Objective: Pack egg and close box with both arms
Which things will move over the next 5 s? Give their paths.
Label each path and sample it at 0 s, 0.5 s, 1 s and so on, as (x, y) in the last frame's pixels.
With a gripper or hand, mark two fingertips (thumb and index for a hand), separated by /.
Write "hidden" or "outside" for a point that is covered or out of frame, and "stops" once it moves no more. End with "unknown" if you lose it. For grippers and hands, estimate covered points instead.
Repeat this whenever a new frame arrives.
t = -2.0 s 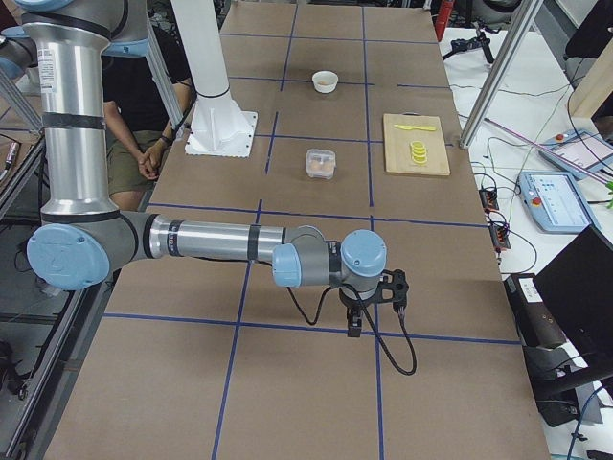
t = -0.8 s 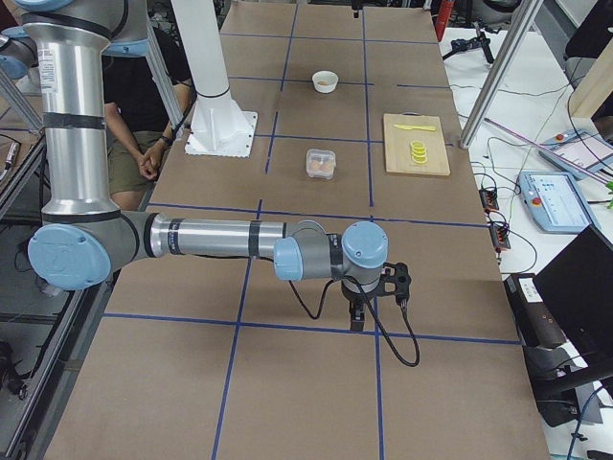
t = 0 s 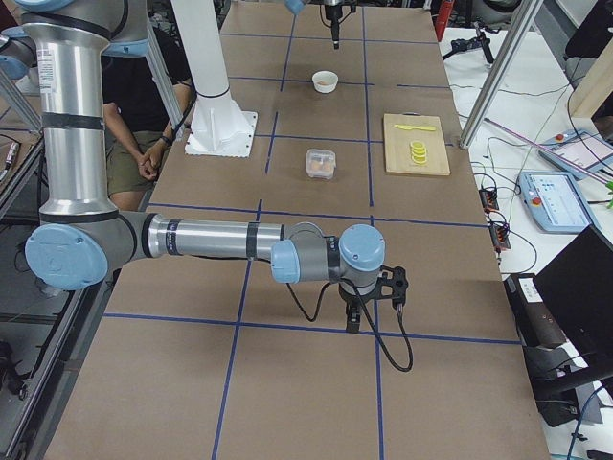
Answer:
brown egg: (325, 82) (325, 82) (325, 82) (325, 82) (325, 82) (325, 82) (325, 82) (325, 82) (326, 86) (329, 93) (331, 99)
hand on the right: (142, 162)/(147, 172) outside outside outside outside (156, 169)/(153, 175) stops
robot's left gripper: (333, 50)/(332, 57) (328, 65)/(327, 73) (327, 74)/(326, 81) (324, 78)/(323, 85) (323, 81)/(322, 89) (324, 82)/(322, 90) (323, 83)/(322, 90) (323, 84)/(323, 90) (326, 79)/(325, 83) (337, 69)/(336, 72) (339, 100)/(337, 101)

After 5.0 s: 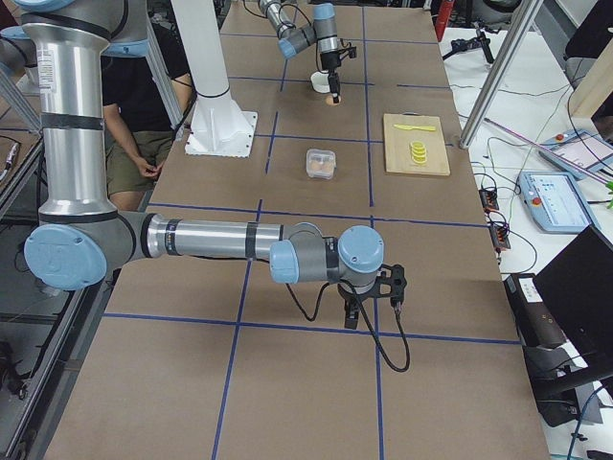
brown egg: (331, 100) (326, 125) (322, 148) (323, 154) (325, 158) hidden hidden hidden (325, 158) stops
robot's left gripper: (338, 104)/(336, 105) (328, 141)/(325, 143) (329, 151)/(326, 153) (329, 151)/(326, 153) (335, 143)/(332, 147) (342, 115)/(339, 122) (351, 71)/(349, 80) (368, 37)/(366, 47) (369, 33)/(366, 44) (368, 32)/(364, 43) (373, 14)/(367, 25)
robot's right gripper: (353, 286)/(350, 320) (353, 283)/(351, 317) (352, 283)/(350, 317) (351, 284)/(349, 318) (352, 278)/(350, 311) (353, 238)/(349, 268) (338, 199)/(334, 219) (319, 179)/(319, 179) (314, 156)/(314, 156) (317, 119)/(317, 120) (329, 116)/(328, 127)

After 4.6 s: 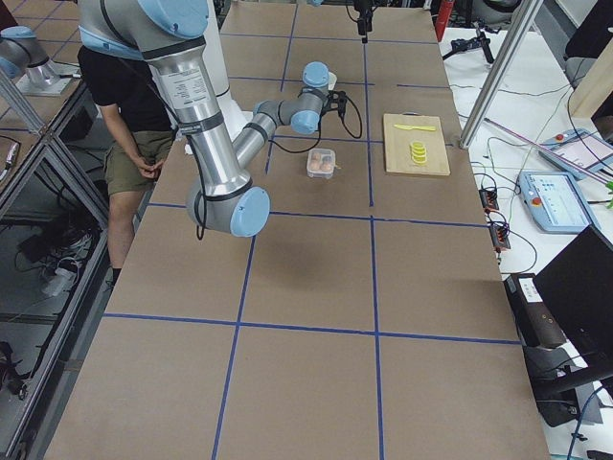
robot's left gripper: (369, 28)/(364, 39) (374, 7)/(368, 19) outside outside outside outside/(345, 1) outside/(345, 1) outside/(346, 1) stops
robot's right gripper: (318, 114)/(318, 116) (335, 120)/(334, 134) (351, 160)/(355, 179) (360, 236)/(367, 264) (354, 281)/(359, 314) (342, 311)/(344, 346) (348, 314)/(347, 350) (353, 300)/(351, 336) (353, 300)/(350, 336) stops

